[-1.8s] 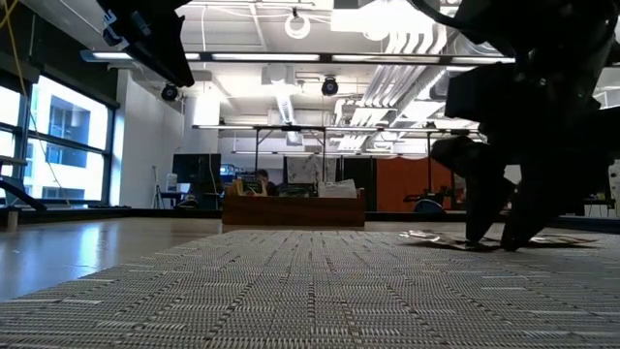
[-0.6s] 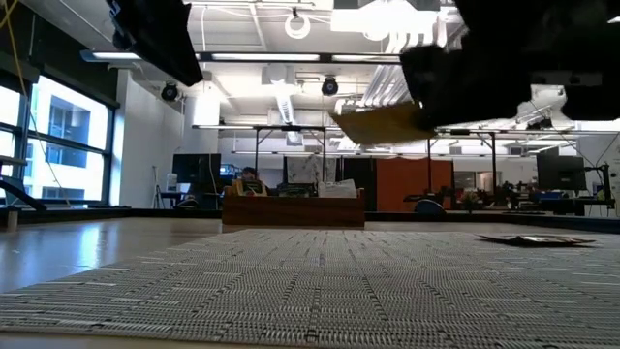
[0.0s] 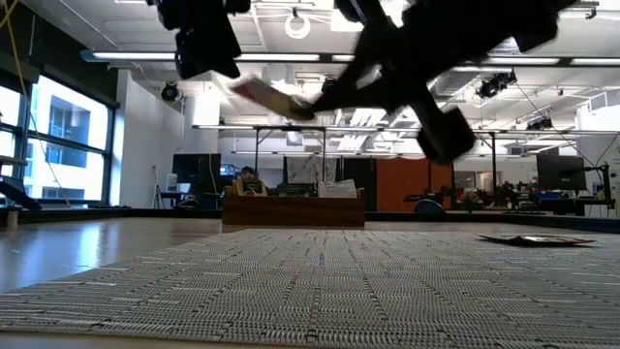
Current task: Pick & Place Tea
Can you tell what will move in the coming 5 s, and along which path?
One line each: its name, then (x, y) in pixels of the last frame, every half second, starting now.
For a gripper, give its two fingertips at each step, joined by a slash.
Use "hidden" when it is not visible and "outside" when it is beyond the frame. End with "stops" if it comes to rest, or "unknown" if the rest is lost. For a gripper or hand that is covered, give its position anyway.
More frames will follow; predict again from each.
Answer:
yellow and red tea packet: (273, 100) (244, 92) (234, 94) (237, 97) (238, 100) (237, 106) (236, 111) (222, 96) (206, 71) (221, 68) (234, 48)
robot's left gripper: (237, 73)/(237, 54) (240, 84)/(239, 61) (245, 103)/(246, 83) (246, 102)/(247, 81) (252, 104)/(254, 84) (247, 119)/(248, 100) (249, 109)/(249, 107) (224, 82)/(224, 81) (206, 68)/(206, 67) (216, 61)/(216, 61) (234, 40)/(234, 39)
robot's right gripper: (317, 114)/(317, 114) (268, 94)/(268, 94) (273, 104)/(273, 104) (275, 111)/(275, 111) (278, 114)/(278, 114) (276, 117)/(276, 117) (274, 114)/(272, 111) (283, 125)/(279, 114) (249, 65)/(254, 72) (248, 52)/(250, 62) (248, 53)/(250, 63)

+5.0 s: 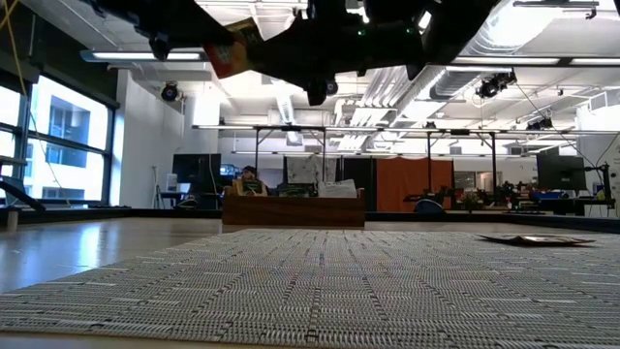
yellow and red tea packet: (234, 48) (232, 55) (234, 63) (257, 111) (252, 169) (253, 184) (254, 189) (255, 195) stops
robot's left gripper: (234, 40)/(234, 39) (231, 47)/(232, 45) (220, 69)/(224, 65) (209, 89)/(214, 86) (210, 109)/(216, 106) (204, 115)/(210, 114) (204, 115)/(210, 114) (204, 116)/(209, 115) (203, 118)/(208, 116) (205, 118)/(210, 113) (205, 117)/(212, 112)
robot's right gripper: (248, 53)/(250, 63) (250, 61)/(250, 62) (251, 65)/(252, 65) (278, 121)/(278, 121) (262, 165)/(262, 165) (266, 177)/(266, 177) (265, 176)/(265, 176) (276, 158)/(277, 152) (398, 104)/(387, 109) (530, 149)/(513, 150) (507, 201)/(485, 201)

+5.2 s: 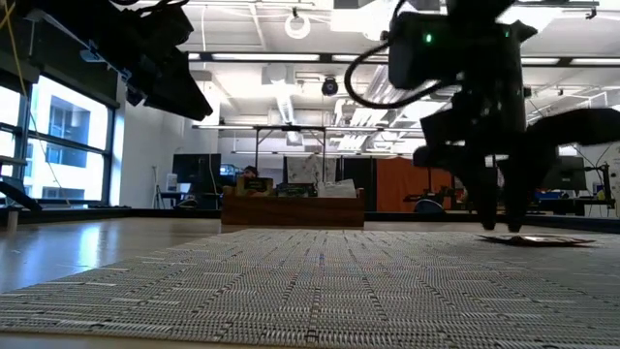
yellow and red tea packet: (536, 240) (533, 237) (478, 200) (307, 145) (249, 163) (253, 191) stops
robot's left gripper: (205, 117)/(212, 111) (204, 116)/(213, 111) (204, 117)/(212, 111) (203, 117)/(212, 112) (203, 117)/(211, 112) (203, 118)/(211, 113) (202, 110)/(208, 105) (152, 55)/(153, 41) (159, 68)/(157, 56) (157, 67)/(148, 55) (160, 84)/(150, 73)
robot's right gripper: (517, 226)/(495, 225) (514, 259)/(499, 258) (459, 212)/(459, 212) (276, 86)/(277, 86) (260, 162)/(260, 162) (259, 176)/(263, 176) (245, 125)/(254, 125) (363, 30)/(365, 32) (461, 31)/(457, 37) (486, 43)/(481, 47) (487, 51)/(481, 56)

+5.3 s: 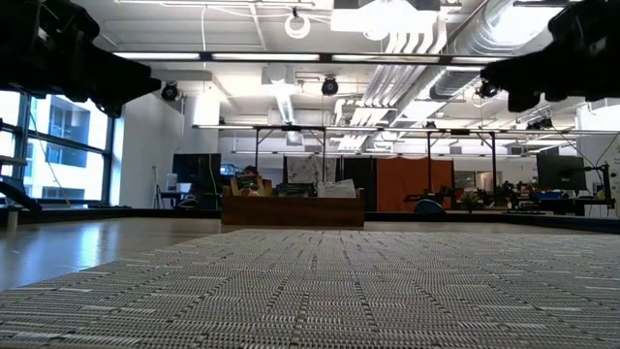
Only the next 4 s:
robot's right gripper: (485, 63)/(480, 68) (483, 87)/(478, 92) stops

